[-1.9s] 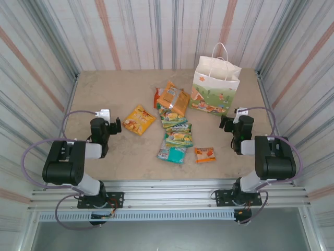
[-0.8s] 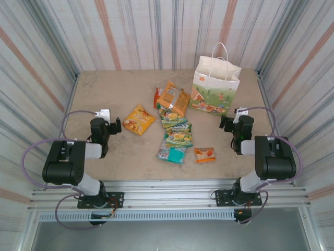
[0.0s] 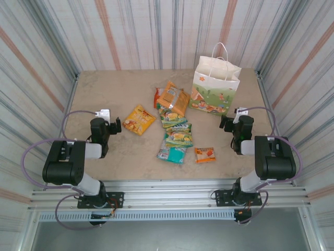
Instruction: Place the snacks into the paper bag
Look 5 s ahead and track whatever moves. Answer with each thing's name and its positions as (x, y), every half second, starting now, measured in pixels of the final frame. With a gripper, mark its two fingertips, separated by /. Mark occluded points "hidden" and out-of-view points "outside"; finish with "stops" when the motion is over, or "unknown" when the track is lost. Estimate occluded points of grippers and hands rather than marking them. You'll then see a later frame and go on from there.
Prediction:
white and green paper bag: (214, 86) (214, 86) (214, 86) (214, 86) (214, 86) (214, 86) (216, 87) (222, 93) (217, 104) stops
robot's left gripper: (100, 119)/(118, 118) (100, 119)/(118, 118) (100, 98)/(117, 98) (121, 94)/(133, 96) (131, 102)/(142, 103) (133, 103)/(144, 103) (133, 102)/(144, 103) (133, 100)/(144, 101) (137, 102)/(147, 102) (137, 102)/(148, 104) (141, 100)/(150, 102)
robot's right gripper: (223, 116)/(239, 118) (223, 116)/(239, 118) (228, 105)/(246, 106) (231, 83)/(250, 86) (236, 70)/(255, 78) (228, 75)/(243, 81) (233, 74)/(238, 76) (250, 84)/(250, 84) (237, 100)/(244, 105) (237, 89)/(253, 91) (228, 90)/(241, 89)

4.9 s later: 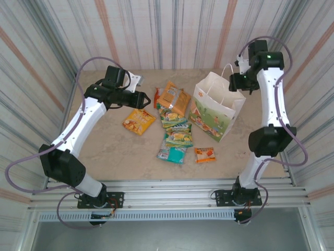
white and green paper bag: (217, 106) (214, 105) (226, 95) (220, 100) (216, 101) (223, 101) (230, 100) (232, 101) (220, 91) (217, 96) (218, 98)
robot's left gripper: (140, 100)/(150, 102) (143, 99)/(151, 101) (146, 100)/(154, 102) (150, 103)/(158, 105) (151, 104)/(159, 106) (150, 104)/(158, 105) (150, 103)/(158, 104) (151, 102)/(159, 103) stops
robot's right gripper: (230, 90)/(243, 89) (230, 87)/(230, 87) (240, 86)/(240, 86) (234, 93)/(234, 93) (230, 96)/(230, 96) (224, 93)/(235, 95) (233, 93)/(243, 96) (234, 96)/(234, 96) (232, 89)/(232, 89) (230, 93)/(230, 93) (230, 93)/(232, 95)

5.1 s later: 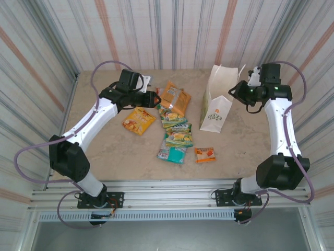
large orange snack pouch: (174, 99) (174, 99) (174, 99) (175, 99) (175, 98) (173, 89) (171, 76) (170, 78) (173, 77) (178, 73) (218, 52)
robot's left gripper: (153, 100)/(160, 101) (155, 101)/(163, 101) (153, 97)/(161, 94) (162, 100)/(169, 96) (171, 99)/(173, 98) (168, 79)/(169, 79) (163, 74)/(163, 75) (161, 83)/(161, 83) (162, 83)/(162, 84) (164, 81)/(166, 86) (162, 78)/(169, 84)
robot's right gripper: (229, 92)/(234, 95) (233, 87)/(242, 92) (231, 90)/(241, 93) (225, 94)/(234, 98) (226, 95)/(235, 98) (224, 87)/(234, 88) (197, 82)/(205, 83) (178, 78)/(183, 80) (181, 79)/(183, 79) (190, 75)/(190, 75) (227, 60)/(228, 60)

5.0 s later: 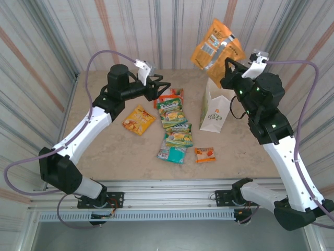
large orange snack pouch: (218, 52) (238, 47) (233, 59) (228, 68) (225, 74) (219, 97) (218, 100) stops
robot's left gripper: (162, 78)/(169, 84) (160, 81)/(168, 86) (159, 81)/(167, 86) (159, 82)/(167, 87) (159, 82)/(167, 87) (159, 84)/(167, 89) (154, 107)/(162, 107) (158, 132)/(165, 129) (166, 137)/(171, 133) (172, 134)/(173, 133) (170, 129)/(170, 129)
robot's right gripper: (227, 60)/(227, 60) (241, 58)/(241, 58) (235, 65)/(236, 65) (230, 73)/(230, 73) (227, 73)/(227, 73) (225, 76)/(233, 80) (218, 90)/(227, 93) (193, 125)/(201, 128) (189, 139)/(198, 141) (191, 135)/(199, 138) (196, 128)/(204, 130)

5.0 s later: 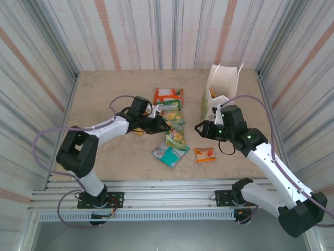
green Fox's candy packet: (176, 135) (174, 124) (172, 118) (171, 123) (176, 124) (194, 94) (216, 57) (226, 53) (226, 69) (219, 89) (216, 97)
robot's left gripper: (170, 129)/(170, 129) (169, 116)/(169, 116) (168, 120)/(168, 120) (165, 123)/(165, 124) (165, 119)/(165, 119) (161, 98)/(166, 111) (159, 93)/(168, 103) (158, 95)/(168, 103) (158, 97)/(168, 105) (158, 102)/(167, 109) (155, 125)/(164, 127)
robot's right gripper: (196, 128)/(204, 130) (195, 119)/(203, 117) (186, 118)/(195, 104) (174, 126)/(178, 112) (173, 124)/(174, 120) (186, 104)/(187, 102) (217, 54)/(220, 53) (230, 57)/(233, 57) (228, 70)/(231, 70) (223, 73)/(231, 74) (221, 88)/(231, 89)

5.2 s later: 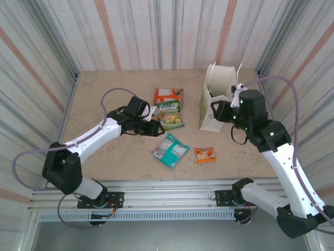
teal snack packet: (171, 151) (171, 151) (171, 151) (172, 151) (172, 151) (167, 145) (168, 125) (174, 117) (175, 113) (196, 82) (231, 55)
robot's left gripper: (155, 132)/(164, 132) (156, 144)/(164, 143) (158, 150)/(165, 149) (161, 154)/(168, 152) (165, 152)/(168, 151) (161, 144)/(162, 144) (161, 125)/(162, 126) (166, 118)/(166, 119) (167, 114)/(168, 115) (159, 106)/(165, 108) (157, 108)/(165, 109)
robot's right gripper: (212, 105)/(221, 107) (187, 146)/(196, 149) (181, 155)/(189, 159) (179, 154)/(187, 158) (176, 155)/(183, 158) (180, 145)/(189, 148) (192, 127)/(199, 127) (182, 121)/(187, 119) (181, 116)/(182, 115) (199, 89)/(201, 89) (235, 60)/(238, 60)

